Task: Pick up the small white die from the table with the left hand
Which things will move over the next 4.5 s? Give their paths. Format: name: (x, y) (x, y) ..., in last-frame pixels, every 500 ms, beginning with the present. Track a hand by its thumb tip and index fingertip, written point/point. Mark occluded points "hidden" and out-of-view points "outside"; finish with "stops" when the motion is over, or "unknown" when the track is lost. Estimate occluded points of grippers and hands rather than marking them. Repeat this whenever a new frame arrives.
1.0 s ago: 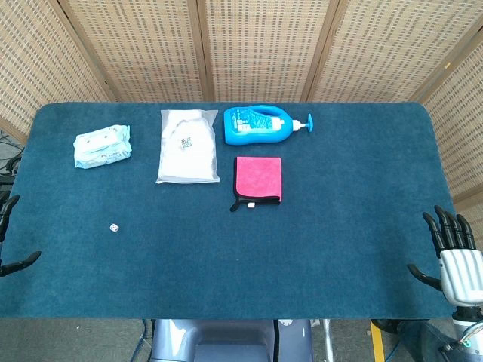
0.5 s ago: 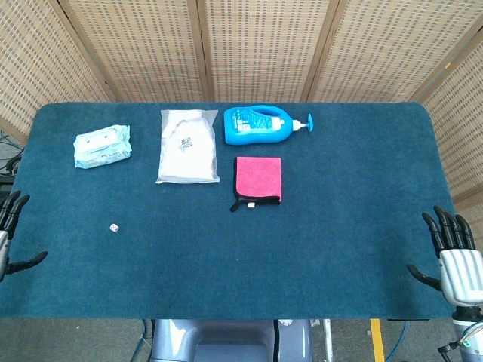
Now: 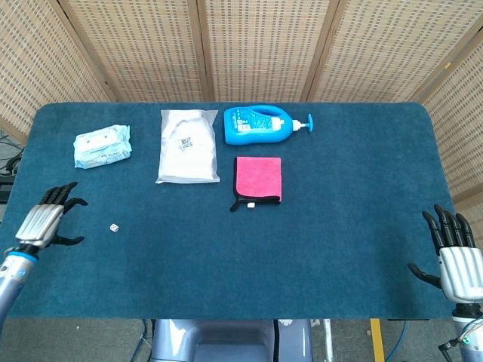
small white die: (114, 228) (114, 228) (114, 228) (114, 228) (114, 226) (113, 220) (121, 193) (162, 200) (218, 231) (240, 241)
left robot hand: (83, 238)/(87, 204) (107, 229)/(110, 213) (112, 230)/(115, 218) (114, 232)/(118, 220) (115, 231)/(117, 223) (115, 224)/(115, 216) (123, 198)/(122, 189) (124, 192)/(125, 154) (93, 209)/(81, 154) (57, 230)/(32, 173)

